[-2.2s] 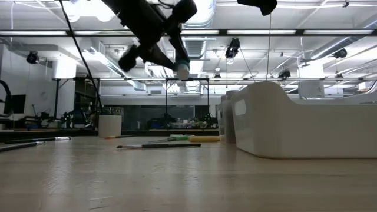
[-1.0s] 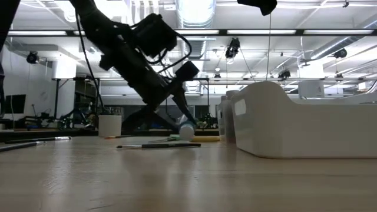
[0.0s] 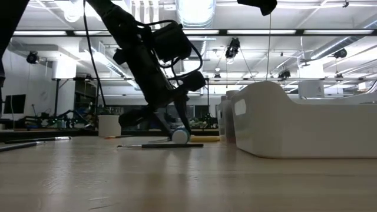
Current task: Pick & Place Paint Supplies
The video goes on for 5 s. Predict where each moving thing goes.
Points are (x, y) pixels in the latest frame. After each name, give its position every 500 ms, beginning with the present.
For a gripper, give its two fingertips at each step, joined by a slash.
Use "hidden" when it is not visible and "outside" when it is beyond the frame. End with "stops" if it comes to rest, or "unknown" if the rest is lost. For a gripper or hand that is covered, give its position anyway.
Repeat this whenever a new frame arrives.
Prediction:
robot's left gripper: (175, 144)/(187, 138) (171, 145)/(196, 131) (162, 102)/(182, 91) (149, 87)/(161, 77) (144, 66)/(149, 51) (147, 60)/(154, 42) (146, 65)/(153, 49) (145, 67)/(153, 49) (144, 70)/(152, 54) (143, 76)/(150, 63) (143, 76)/(150, 63)

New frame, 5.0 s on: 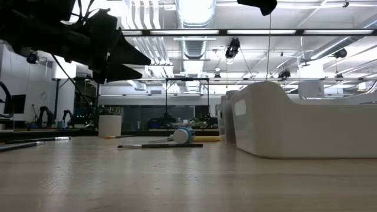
robot's left gripper: (143, 76)/(150, 63) (140, 82)/(148, 71) (137, 89)/(144, 82) (135, 92)/(141, 87) (134, 94)/(139, 91) (134, 94)/(139, 91) (134, 95)/(139, 91) (132, 97)/(138, 94) stops
robot's right gripper: outside/(238, 1) outside outside/(237, 0) (228, 22)/(218, 25) (210, 60)/(192, 55) (189, 84)/(169, 75) (184, 118)/(164, 107) (183, 114)/(162, 103) (160, 94)/(142, 81) (155, 121)/(136, 107) (173, 131)/(153, 119)

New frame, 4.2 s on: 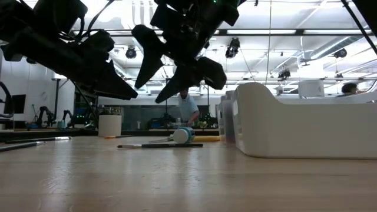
teal paint bottle with white cap: (184, 135) (184, 135) (184, 135) (184, 135) (179, 135) (175, 135) (176, 135) (178, 135) (176, 135) (175, 135) (168, 135)
robot's right gripper: (157, 99)/(139, 86) (158, 125)/(139, 112) (177, 132)/(156, 121) (188, 135)/(166, 126) (192, 135)/(171, 126) (171, 128)/(152, 116) (182, 132)/(161, 122) (184, 134)/(162, 125) (191, 141)/(170, 131) (178, 137)/(159, 125) (164, 130)/(149, 116)

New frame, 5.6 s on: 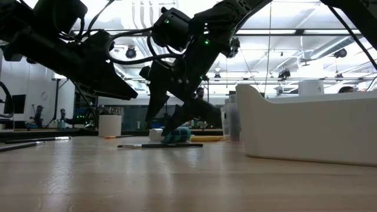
teal paint bottle with white cap: (171, 135) (172, 135) (173, 135) (176, 135) (178, 135) (177, 130) (172, 103) (184, 79) (214, 75) (243, 71) (260, 78)
robot's right gripper: (162, 132)/(148, 120) (162, 133)/(153, 123) (163, 134)/(155, 128) (165, 142)/(157, 134) (164, 140)/(158, 136) (160, 135)/(156, 132) (151, 90)/(149, 90) (165, 57)/(163, 59) (207, 32)/(208, 35) (238, 47)/(238, 50) (250, 60)/(250, 63)

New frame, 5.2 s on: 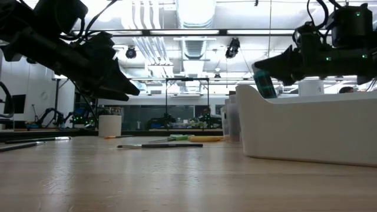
teal paint bottle with white cap: (264, 84) (254, 82) (252, 98) (255, 102) (258, 107) stops
robot's right gripper: (253, 66)/(253, 69) (243, 64)/(243, 66) (240, 81)/(241, 82) (241, 83)/(242, 84) (237, 94)/(237, 95) (238, 95)/(239, 96) stops

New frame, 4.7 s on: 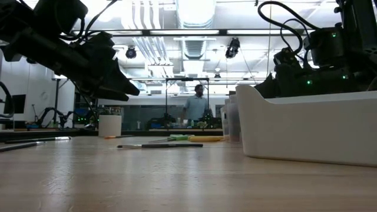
robot's right gripper: (238, 96)/(240, 98) (238, 96)/(240, 98) (238, 95)/(240, 98) (238, 94)/(240, 97) (243, 61)/(243, 66) (248, 46)/(245, 52) (268, 30)/(263, 36) (291, 32)/(284, 39) (295, 33)/(288, 40) stops

